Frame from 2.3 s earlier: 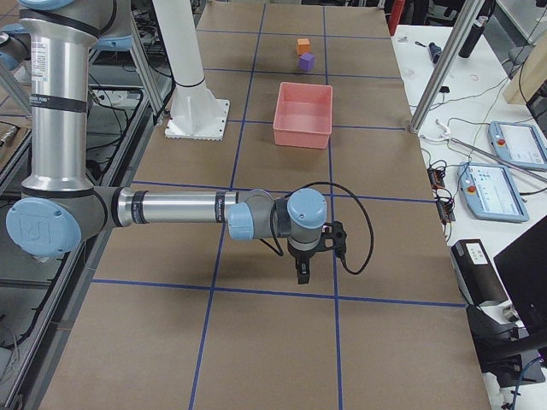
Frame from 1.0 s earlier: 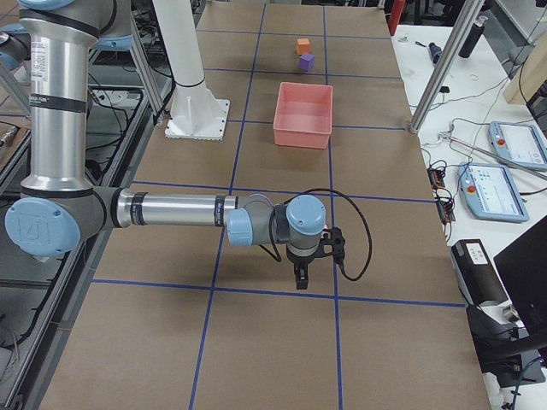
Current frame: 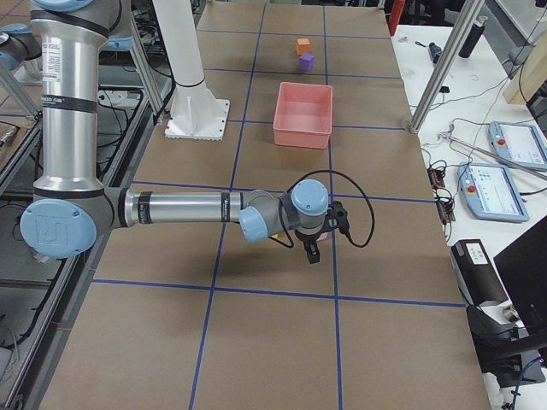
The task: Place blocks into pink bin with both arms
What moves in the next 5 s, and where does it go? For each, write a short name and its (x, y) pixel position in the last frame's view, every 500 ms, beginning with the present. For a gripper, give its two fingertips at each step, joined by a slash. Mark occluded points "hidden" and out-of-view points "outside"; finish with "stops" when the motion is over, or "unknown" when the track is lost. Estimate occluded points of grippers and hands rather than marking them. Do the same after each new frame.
pink block: (315, 230) (315, 230) (315, 230) (315, 230) (315, 230) (316, 222) (317, 192) (313, 139) (306, 117) (298, 114) (296, 116)
robot's left gripper: outside outside outside outside outside outside outside outside (305, 4)/(305, 10) (305, 19)/(305, 25) (307, 33)/(304, 40)
robot's right gripper: (303, 230)/(311, 257) (307, 218)/(319, 240) (309, 211)/(321, 231) (310, 215)/(322, 235) (310, 220)/(321, 239) (311, 220)/(319, 233) (318, 181)/(323, 195) (317, 122)/(317, 135) (302, 99)/(300, 110) (296, 105)/(294, 115) (296, 102)/(294, 118)

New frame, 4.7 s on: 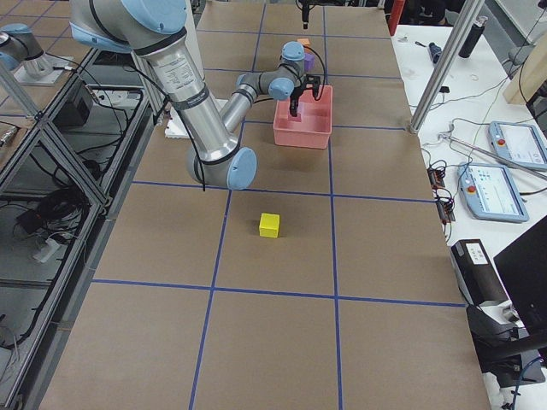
purple block: (306, 61) hidden hidden hidden hidden hidden (305, 64) (302, 76) (298, 87) (295, 96) (292, 103)
robot's left gripper: (307, 23)/(305, 29) (307, 37)/(303, 44) (310, 45)/(305, 53) (310, 53)/(304, 60) (311, 55)/(305, 63) (308, 59)/(304, 64) (308, 57)/(308, 61) (306, 61)/(309, 64) (299, 84)/(302, 89) (294, 91)/(296, 97) (294, 88)/(298, 97)
robot's right gripper: (296, 106)/(294, 116) (298, 101)/(295, 117) (307, 114)/(305, 131) (310, 132)/(310, 149) (312, 135)/(313, 152) (312, 143)/(314, 160) (315, 170)/(318, 190) (306, 196)/(308, 219) (296, 198)/(298, 222) (284, 195)/(286, 217) (284, 201)/(279, 223)

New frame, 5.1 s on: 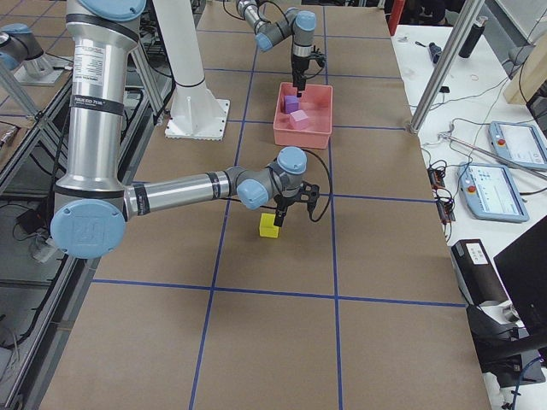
yellow block: (269, 225) (269, 225) (280, 209) (291, 190) (301, 169) (301, 132) (300, 107) (298, 116) (297, 123) (297, 128) (297, 132)
robot's left gripper: (294, 87)/(298, 97) (295, 87)/(299, 96) (295, 87)/(299, 96) (302, 76)/(306, 83) (310, 49)/(309, 56) (315, 33)/(313, 39) (318, 29)/(316, 36) (315, 27)/(314, 34) (309, 26)/(311, 33) (303, 28)/(306, 37) (301, 35)/(304, 44)
robot's right gripper: (284, 202)/(278, 223) (276, 209)/(271, 229) (271, 213)/(267, 232) (272, 213)/(270, 225) (308, 154)/(304, 166) (306, 103)/(300, 112) (301, 103)/(296, 111) (299, 112)/(294, 120) (299, 114)/(293, 124) (304, 107)/(296, 121) (310, 112)/(302, 126)

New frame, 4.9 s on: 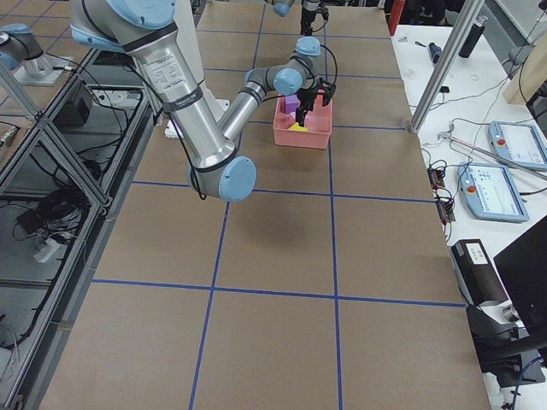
orange block: hidden hidden hidden (317, 52) (315, 64) (312, 81) hidden hidden hidden (314, 107) (314, 107)
robot's left gripper: (301, 35)/(304, 43) (300, 40)/(302, 49) (302, 45)/(303, 51) (311, 49)/(314, 54) (310, 64)/(314, 69) (307, 88)/(312, 94) (310, 95)/(314, 102) (311, 83)/(317, 91) (303, 38)/(303, 46) (310, 2)/(306, 10) outside
robot's right gripper: (310, 111)/(301, 126) (310, 112)/(302, 127) (315, 113)/(306, 129) (314, 132)/(308, 149) (317, 155)/(314, 172) (317, 160)/(316, 178) (317, 161)/(315, 179) (317, 163)/(316, 181) (319, 183)/(318, 204) (318, 219)/(320, 246) (308, 238)/(309, 266)

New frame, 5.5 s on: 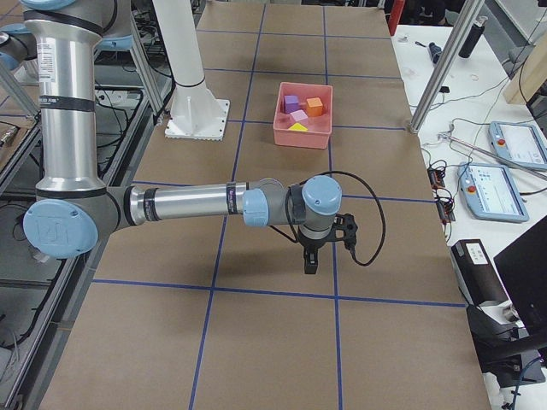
robot's right gripper: (307, 240)/(308, 268) (306, 245)/(307, 273) (306, 246)/(306, 274) (305, 248)/(305, 277) stops

